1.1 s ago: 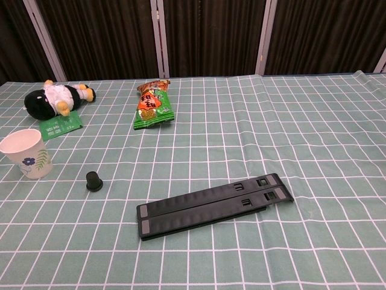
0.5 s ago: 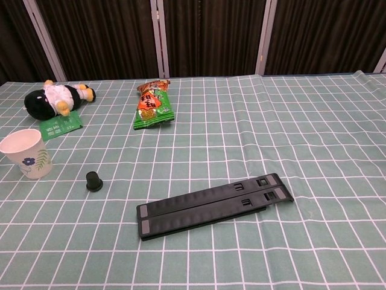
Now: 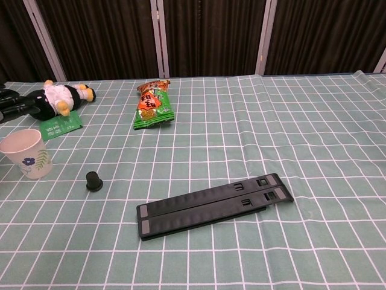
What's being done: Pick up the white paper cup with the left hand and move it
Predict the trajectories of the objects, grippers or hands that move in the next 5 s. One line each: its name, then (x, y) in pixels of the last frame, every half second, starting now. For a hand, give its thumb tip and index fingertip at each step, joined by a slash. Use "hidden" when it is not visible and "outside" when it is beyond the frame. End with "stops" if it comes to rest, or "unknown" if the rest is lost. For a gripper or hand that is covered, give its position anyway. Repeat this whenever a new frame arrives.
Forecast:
white paper cup: (28, 153) (28, 153) (26, 153) (28, 131) (27, 143) (34, 147) (38, 143) (38, 143) (38, 143) (41, 144) (55, 137)
left robot hand: (0, 160)/(39, 110) (7, 170)/(64, 122) (15, 166)/(38, 139) (29, 147)/(31, 115) (26, 156)/(34, 128) (17, 156)/(31, 103) (13, 160)/(48, 99) (24, 163)/(67, 117) (34, 163)/(65, 132) (49, 161)/(67, 137) (69, 146)/(76, 121)

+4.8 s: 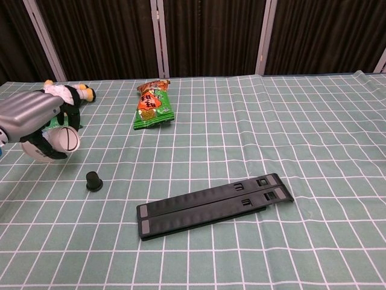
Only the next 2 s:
white paper cup: (51, 143) (62, 129) (84, 152) (88, 162) (90, 169)
left robot hand: (65, 156)/(76, 131) (75, 129)/(77, 106) (93, 148)/(90, 126) (93, 156)/(95, 128) (80, 147)/(74, 98)

